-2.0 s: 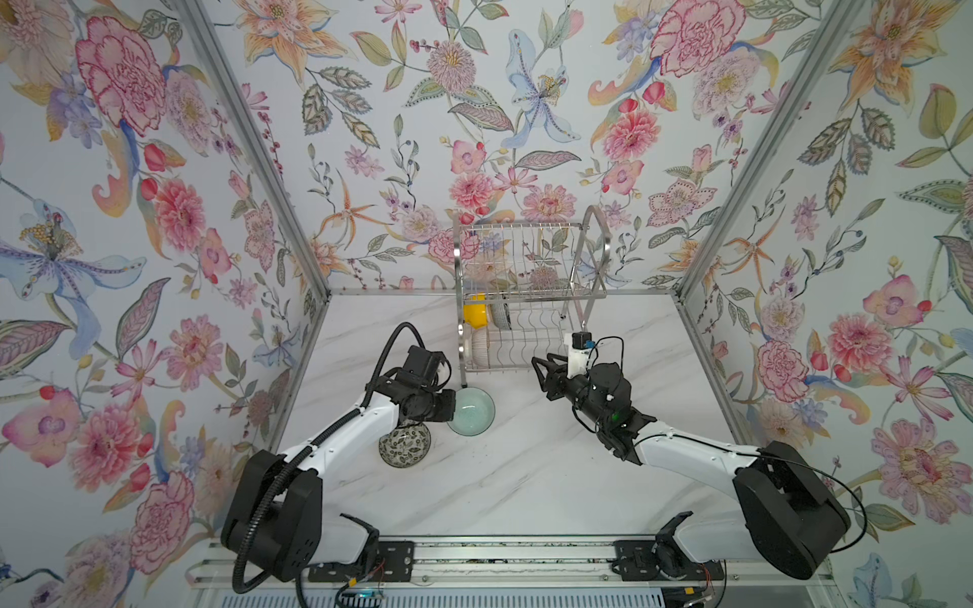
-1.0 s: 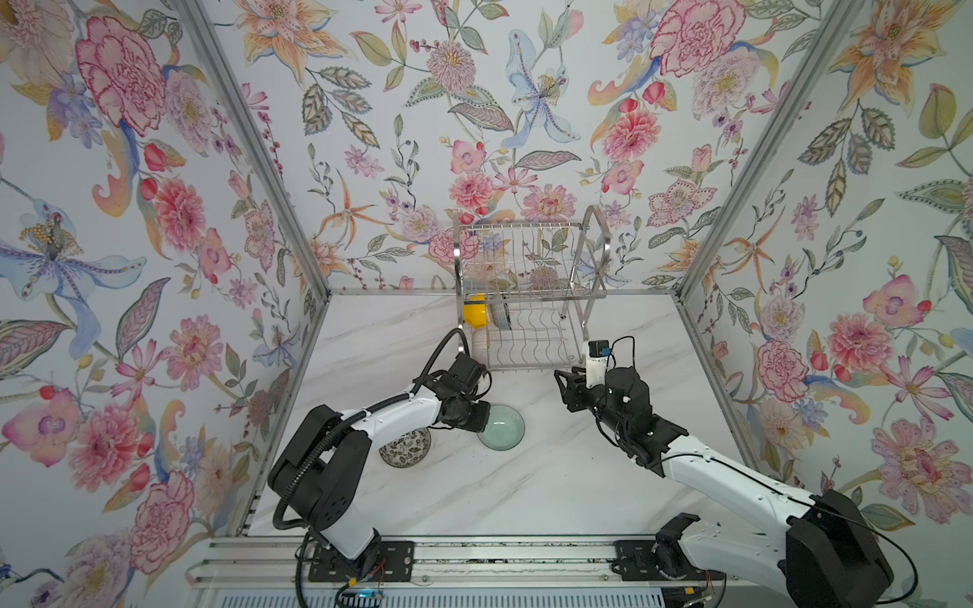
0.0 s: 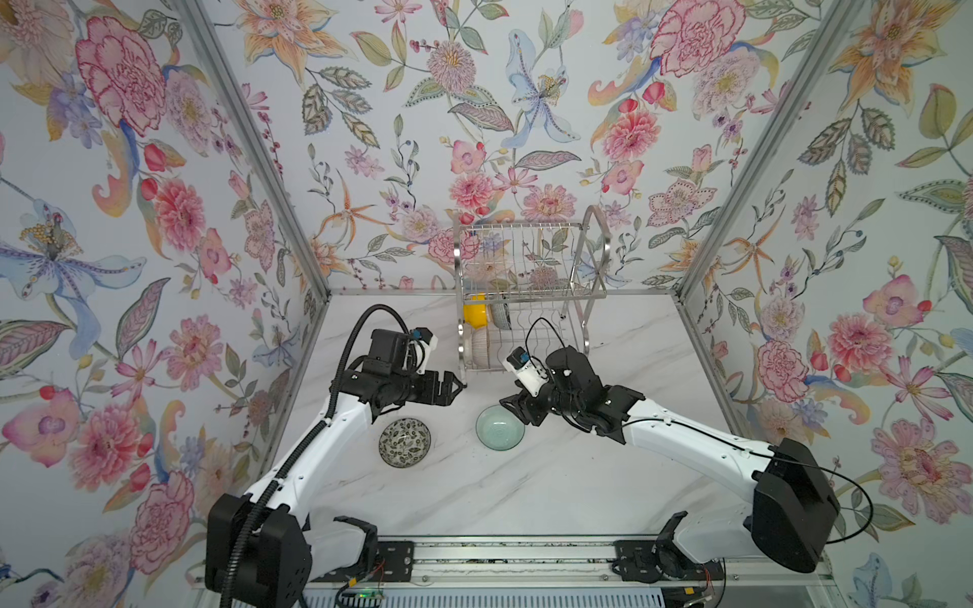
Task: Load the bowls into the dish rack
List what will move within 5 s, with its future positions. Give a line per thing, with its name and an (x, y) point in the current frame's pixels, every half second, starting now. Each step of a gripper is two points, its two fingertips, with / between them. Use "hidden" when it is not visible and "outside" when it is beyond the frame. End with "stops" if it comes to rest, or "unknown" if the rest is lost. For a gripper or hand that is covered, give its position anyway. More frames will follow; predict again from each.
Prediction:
pale green bowl: (500, 427) (500, 427) hidden hidden hidden hidden hidden hidden hidden (515, 385) (518, 365)
robot's left gripper: (427, 383)/(461, 387) (398, 387)/(434, 383) (360, 389)/(399, 376) (342, 391)/(382, 375) (335, 392)/(376, 374) (337, 391)/(377, 374) (348, 386)/(388, 371) (362, 383)/(400, 371) (391, 382)/(426, 377) (413, 380)/(446, 382) (420, 381)/(452, 385)
robot's right gripper: (501, 403)/(515, 385) (482, 435)/(492, 414) (484, 453)/(491, 434) (486, 454)/(491, 440) (485, 452)/(488, 443) (488, 444)/(489, 442) (494, 445)/(494, 443) (493, 434)/(494, 432) (496, 422)/(497, 421) (502, 398)/(503, 397) (503, 375)/(504, 374)

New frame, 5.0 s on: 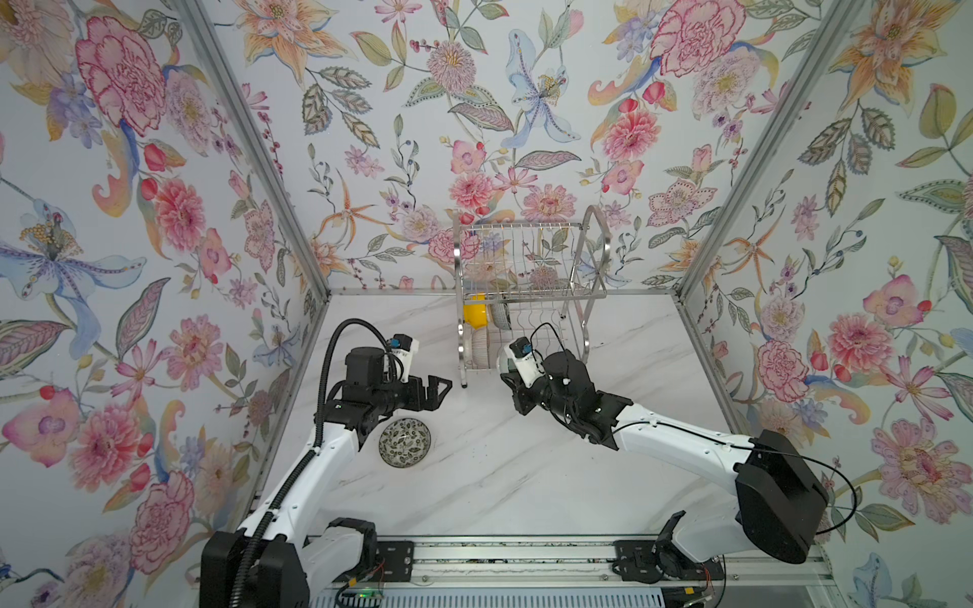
pale green bowl: (518, 365) (533, 351) (537, 346) (541, 343) (536, 340) (526, 339) (517, 336) (511, 337) (508, 337) stops
robot's right gripper: (503, 375)/(504, 374) (520, 354)/(521, 353) (518, 345)/(520, 345) (527, 336)/(528, 337) (524, 332)/(525, 333) (521, 332)/(522, 332) (516, 328)/(517, 328) (511, 329)/(511, 330) stops

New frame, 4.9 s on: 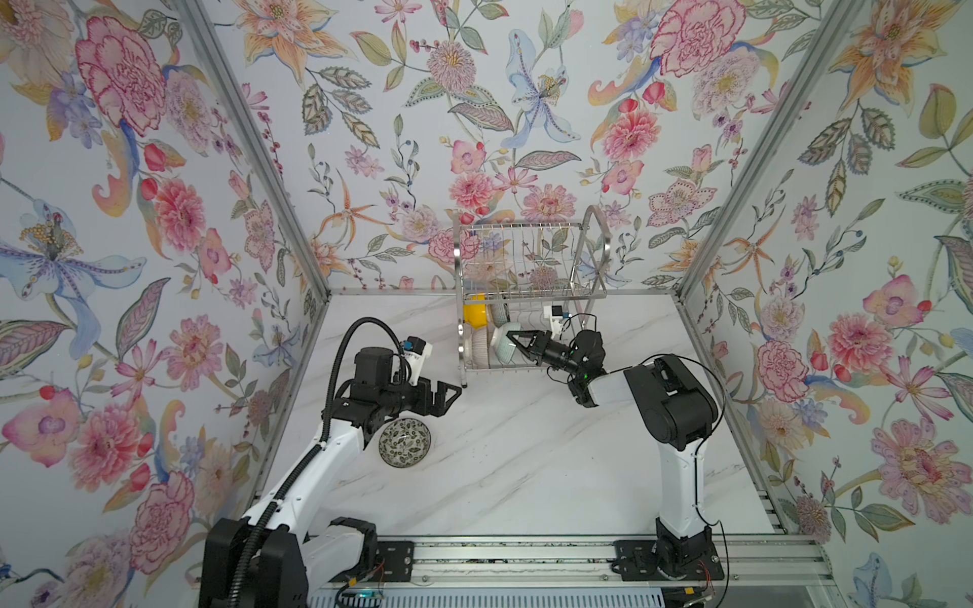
pink bowl with patterned interior: (404, 442) (404, 442) (404, 442) (404, 442) (404, 442) (404, 442) (404, 442) (404, 442) (407, 441) (419, 437) (463, 427)
robot's left gripper: (431, 383)/(461, 391) (431, 383)/(461, 391) (431, 383)/(461, 392) (430, 384)/(460, 392) (425, 386)/(457, 393) (412, 386)/(447, 391) (392, 384)/(430, 381) (373, 415)/(412, 400) (374, 452)/(410, 431) (398, 450)/(433, 437) (441, 439)/(476, 439)
robot's right gripper: (508, 334)/(508, 334) (509, 337)/(509, 338) (509, 336)/(509, 337) (510, 333)/(511, 336) (515, 332)/(516, 335) (522, 338)/(525, 340) (505, 363)/(511, 362) (515, 393)/(521, 389) (522, 398)/(529, 394) stops

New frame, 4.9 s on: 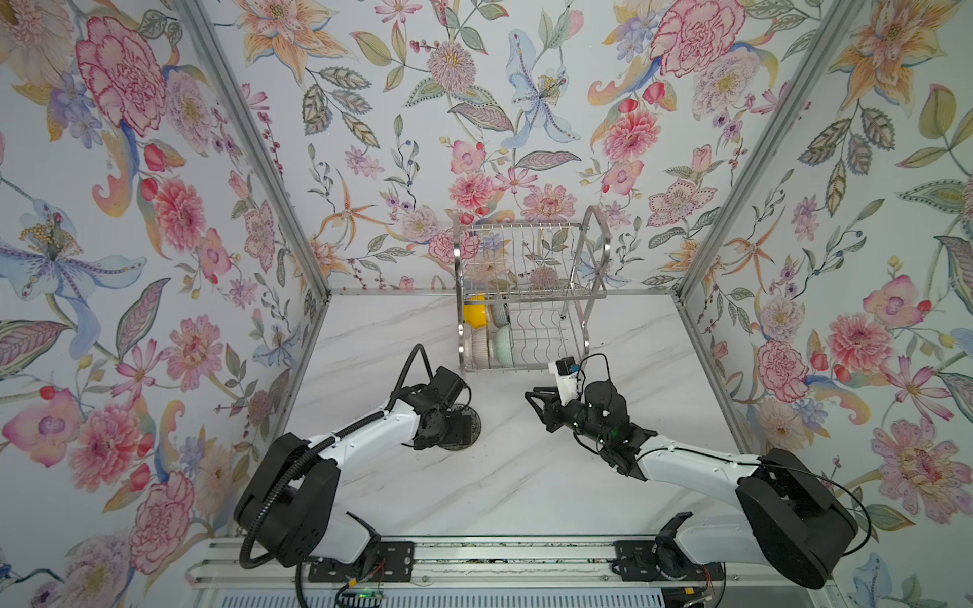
pink bowl with patterned interior: (458, 427) (499, 424) (499, 424) (499, 424) (499, 424) (499, 424) (499, 424) (499, 424) (499, 424) hidden hidden
robot's left gripper: (435, 441)/(469, 438) (469, 435)/(505, 442) (452, 416)/(489, 417) (432, 403)/(466, 401) (392, 398)/(424, 384) (361, 405)/(393, 383) stops
robot's right gripper: (526, 394)/(533, 390) (532, 398)/(540, 394) (519, 400)/(528, 391) (492, 426)/(499, 409) (491, 437)/(498, 415) (492, 451)/(497, 428) (496, 457)/(497, 434) (496, 461)/(496, 441) (497, 455)/(497, 441) stops

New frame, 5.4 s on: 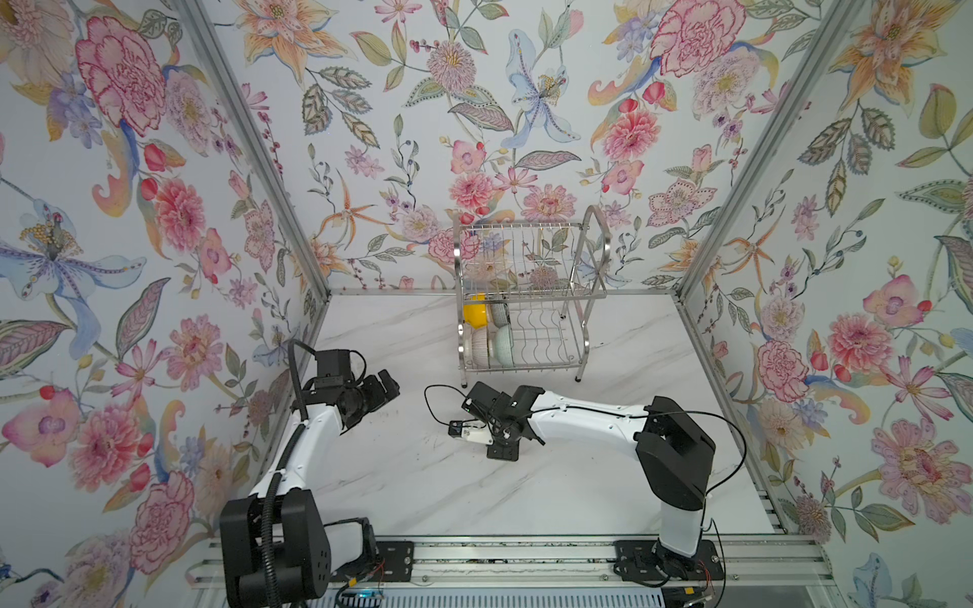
pink bowl with patterned interior: hidden hidden (506, 406) (512, 400) (525, 386) (535, 369) (541, 360) (546, 354) (546, 348) (546, 340) (544, 337)
robot's left gripper: (365, 408)/(397, 386) (373, 398)/(404, 378) (381, 371)/(415, 356) (394, 352)/(428, 341) (399, 347)/(432, 341) (410, 350)/(441, 349) (420, 349)/(448, 353) (428, 353)/(456, 360) (431, 353)/(459, 363) stops
robot's right gripper: (496, 444)/(496, 443) (496, 439)/(496, 437) (498, 435)/(498, 433) (503, 430)/(504, 428) (511, 405)/(512, 404) (517, 386)/(518, 386) (532, 372)/(533, 371) (534, 360)/(535, 359) (533, 353)/(534, 353) (535, 340)/(536, 340) (535, 333)/(536, 333)

